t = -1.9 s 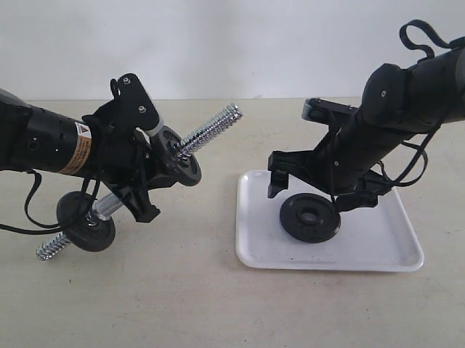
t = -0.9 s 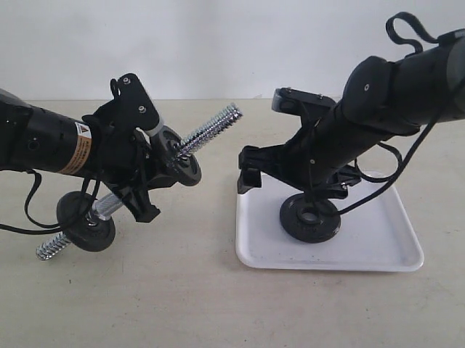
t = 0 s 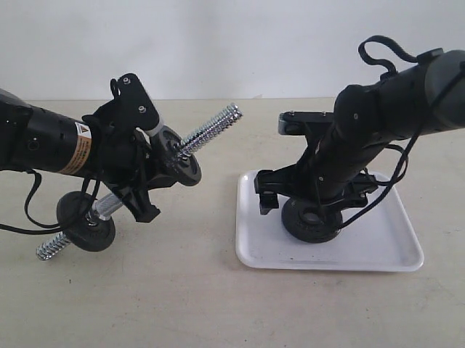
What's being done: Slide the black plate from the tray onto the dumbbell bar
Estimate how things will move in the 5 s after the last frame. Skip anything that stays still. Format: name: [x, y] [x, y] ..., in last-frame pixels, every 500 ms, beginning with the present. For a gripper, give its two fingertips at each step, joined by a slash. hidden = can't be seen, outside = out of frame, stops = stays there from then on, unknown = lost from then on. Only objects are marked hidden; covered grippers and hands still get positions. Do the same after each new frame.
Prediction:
robot's right gripper: [262, 212]/[325, 211] [283, 212]/[349, 212] [289, 216]/[357, 210] [295, 215]/[363, 205] [283, 223]/[347, 206] [282, 228]/[345, 212] [281, 230]/[345, 216] [288, 231]/[353, 221] [284, 234]/[348, 222] [276, 233]/[338, 223] [277, 234]/[339, 224]

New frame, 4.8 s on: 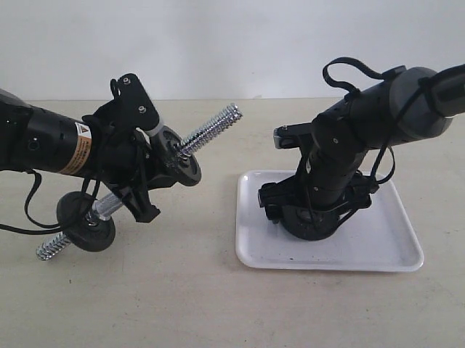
black weight plate: [310, 216] [310, 216] [310, 216] [310, 216] [314, 223] [317, 183] [320, 143] [294, 119] [278, 121] [267, 132] [260, 125]
chrome dumbbell bar with plates: [137, 185] [137, 185] [137, 185] [137, 185] [137, 185] [137, 185] [137, 185] [149, 192] [157, 195] [157, 190] [157, 186]
robot's left gripper: [171, 163]/[178, 178] [171, 163]/[178, 178] [171, 163]/[178, 178] [171, 163]/[178, 178] [171, 163]/[178, 178] [171, 163]/[178, 178] [171, 163]/[178, 178] [189, 178]/[193, 194] [196, 175]/[200, 192] [195, 171]/[200, 187] [195, 166]/[200, 182]
robot's right gripper: [277, 233]/[338, 223] [279, 236]/[341, 228] [279, 237]/[342, 229] [283, 237]/[338, 230] [284, 233]/[339, 223] [296, 172]/[357, 162] [289, 138]/[338, 151] [256, 90]/[294, 114] [258, 109]/[295, 130] [243, 122]/[270, 149] [242, 105]/[269, 133]

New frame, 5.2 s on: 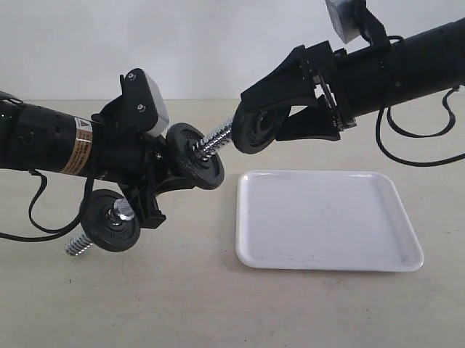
black weight plate: [260, 123] [262, 116] [263, 93] [268, 101] [269, 91] [265, 78] [262, 70] [262, 68] [262, 67] [266, 64] [266, 59]
chrome dumbbell bar with plates: [158, 185] [158, 184] [160, 191] [160, 193] [160, 189] [163, 182] [168, 178] [176, 183] [179, 187] [184, 179] [185, 173]
robot's left gripper: [195, 165]/[200, 181] [195, 165]/[200, 181] [198, 174]/[201, 191] [197, 173]/[201, 190] [195, 166]/[201, 182] [199, 159]/[205, 174] [202, 151]/[210, 165] [211, 155]/[220, 166] [216, 155]/[225, 166] [219, 144]/[228, 155] [219, 140]/[228, 150]
robot's right gripper: [242, 102]/[270, 130] [242, 98]/[270, 127] [245, 80]/[277, 110] [246, 85]/[278, 110] [247, 75]/[280, 96] [243, 52]/[275, 78] [242, 50]/[274, 77] [243, 47]/[275, 74] [243, 46]/[276, 72] [248, 41]/[283, 67] [247, 41]/[282, 66]

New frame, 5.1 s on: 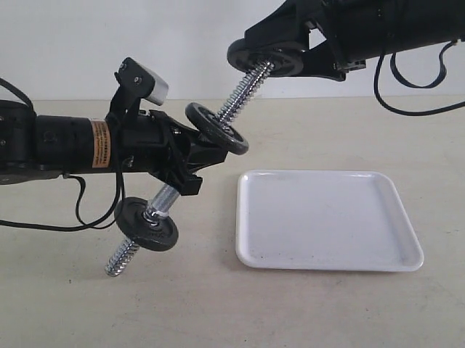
black weight plate: [266, 58] [266, 62] [265, 67] [248, 86] [177, 124] [186, 137] [194, 149] [216, 164] [217, 164] [197, 157] [196, 161]
chrome dumbbell bar with plates: [185, 173] [186, 172] [186, 171] [187, 170] [135, 180] [140, 188] [145, 197] [165, 209] [167, 209] [151, 204] [156, 206]
robot's left gripper: [218, 138]/[228, 148] [218, 136]/[227, 146] [217, 136]/[227, 146] [217, 135]/[227, 146] [166, 142]/[178, 150] [113, 165]/[127, 171] [175, 157]/[186, 166] [205, 181]/[215, 190] [204, 180]/[215, 189] [181, 179]/[194, 185] [185, 186]/[198, 189]
robot's right gripper: [247, 41]/[281, 67] [246, 43]/[280, 69] [247, 55]/[281, 77] [229, 77]/[267, 90] [240, 100]/[240, 100] [247, 91]/[247, 91] stops

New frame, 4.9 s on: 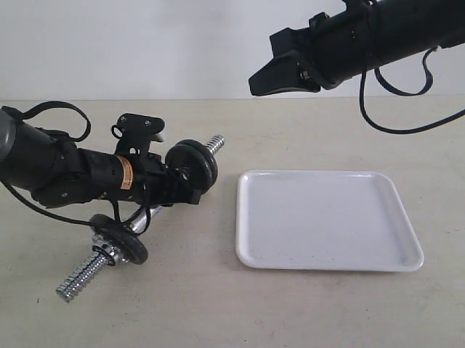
black weight plate: [195, 162] [201, 157] [210, 160] [219, 163] [223, 163] [225, 162] [235, 162] [230, 161] [235, 162] stops
chrome dumbbell bar with plates: [152, 207] [173, 204] [181, 207] [190, 211] [194, 212] [195, 210] [203, 210] [199, 207] [205, 210] [208, 211] [209, 212]
white tray: [326, 220] [326, 220] [327, 221] [327, 221] [328, 221] [329, 222] [336, 224] stops
robot's left gripper: [183, 187]/[195, 191] [196, 183]/[208, 182] [215, 189]/[227, 187] [216, 190]/[228, 188] [216, 188]/[229, 187] [216, 187]/[233, 188] [220, 182]/[237, 184] [215, 181]/[232, 183] [217, 177]/[235, 179] [216, 175]/[240, 176] [196, 147]/[224, 150]

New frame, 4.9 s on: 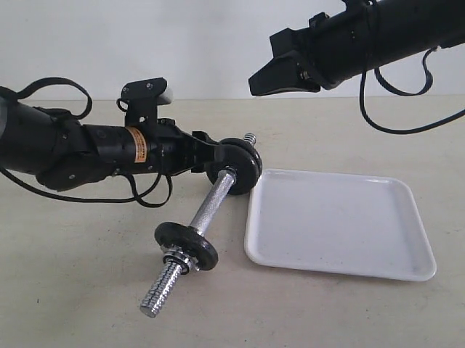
robot's left gripper: [201, 152]/[228, 154] [179, 66]/[210, 67] outside outside stops
robot's right gripper: [250, 88]/[250, 88] [250, 72]/[250, 72] outside outside outside outside outside outside outside outside outside

